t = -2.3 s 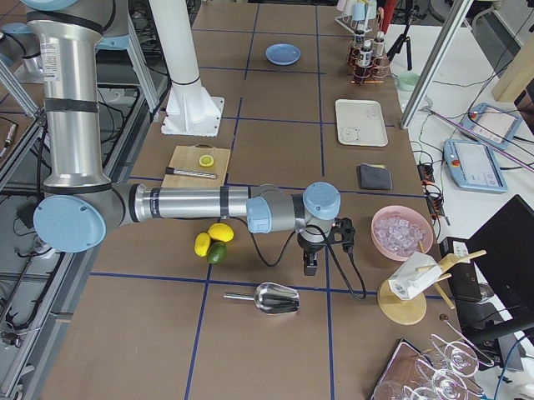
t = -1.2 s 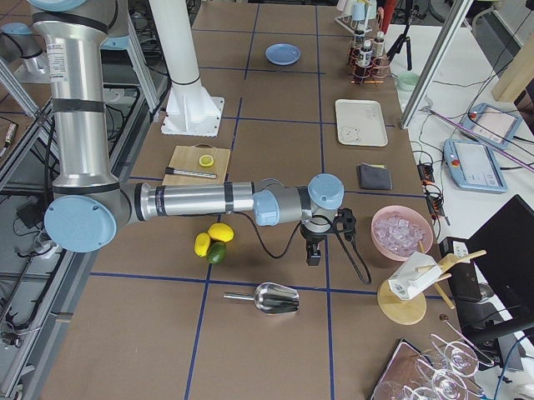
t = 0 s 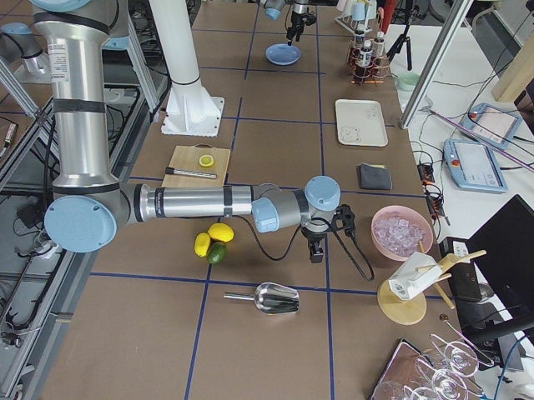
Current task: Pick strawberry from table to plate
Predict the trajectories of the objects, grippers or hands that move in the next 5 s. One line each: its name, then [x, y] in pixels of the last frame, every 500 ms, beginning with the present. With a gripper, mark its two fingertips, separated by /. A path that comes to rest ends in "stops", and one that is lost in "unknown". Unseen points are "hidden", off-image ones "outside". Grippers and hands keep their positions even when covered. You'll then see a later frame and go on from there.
blue plate: [283, 54] [283, 54] [283, 54] [283, 54] [286, 57] [291, 63] [295, 70] [290, 87] [285, 104] [281, 118] [281, 118]
robot's left gripper: [295, 44]/[288, 48] [293, 47]/[287, 50] [290, 50]/[288, 51] [290, 50]/[288, 51] [290, 50]/[288, 51] [293, 50]/[293, 50] [295, 65]/[295, 65] [282, 98]/[282, 98] [281, 106]/[281, 107] stops
robot's right gripper: [308, 231]/[313, 257] [307, 231]/[312, 257] [306, 227]/[311, 252] [306, 225]/[312, 250] [306, 225]/[312, 250] [307, 225]/[314, 249] [308, 223]/[316, 248] [308, 223]/[316, 248] [308, 223]/[314, 248] [307, 223]/[312, 248] [298, 219]/[301, 243]

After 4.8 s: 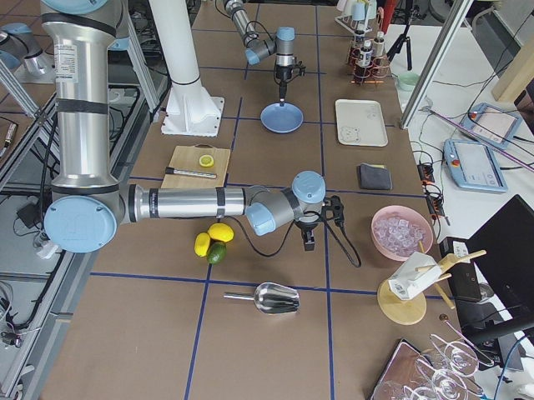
red strawberry: hidden hidden [267, 222] [267, 222] [267, 222] [267, 221] [267, 219] [274, 196] [278, 171] [281, 146] [284, 121]
robot's left gripper: [282, 105]/[281, 107] [284, 102]/[284, 105] [285, 101]/[284, 104] [285, 101]/[284, 104] [285, 101]/[284, 103] [285, 101]/[284, 103] [285, 100]/[284, 103] [284, 94]/[284, 97] [293, 80]/[291, 83] [301, 68]/[298, 71] [302, 64]/[300, 68]
robot's right gripper: [303, 220]/[307, 245] [289, 212]/[289, 236] [275, 204]/[273, 226] [268, 208]/[266, 228] [266, 213]/[264, 231] [267, 218]/[266, 231] [268, 217]/[268, 224] [274, 196]/[273, 203] [288, 152]/[287, 159] [287, 121]/[286, 127] [288, 115]/[286, 120]

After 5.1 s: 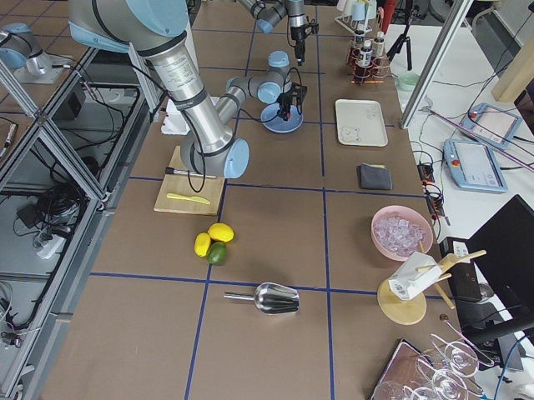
robot's left gripper: [302, 64]/[300, 67] [302, 64]/[300, 67] [302, 64]/[299, 67] [302, 63]/[299, 66] [302, 63]/[299, 66] [302, 63]/[300, 66] [315, 46]/[311, 50] [321, 16]/[316, 21] outside/[311, 3] outside/[306, 6] [309, 2]/[304, 8]
robot's right gripper: [288, 115]/[285, 120] [284, 116]/[282, 121] [283, 117]/[281, 122] [284, 115]/[279, 125] [290, 108]/[284, 121] [295, 124]/[289, 140] [301, 161]/[299, 180] [305, 207]/[306, 230] [306, 240]/[308, 267] stops

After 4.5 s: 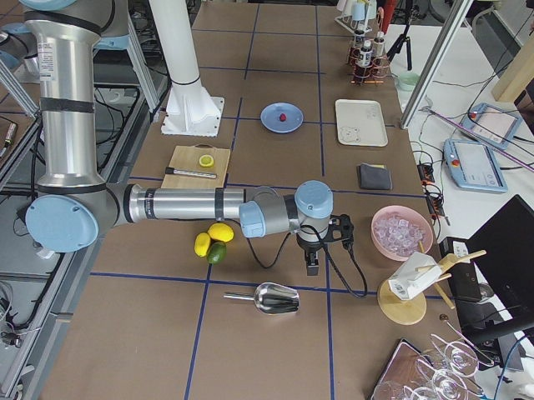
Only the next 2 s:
robot's left gripper: [310, 0]/[306, 6] [309, 2]/[304, 8] [310, 1]/[305, 7] [301, 1]/[297, 7] [296, 1]/[295, 8]

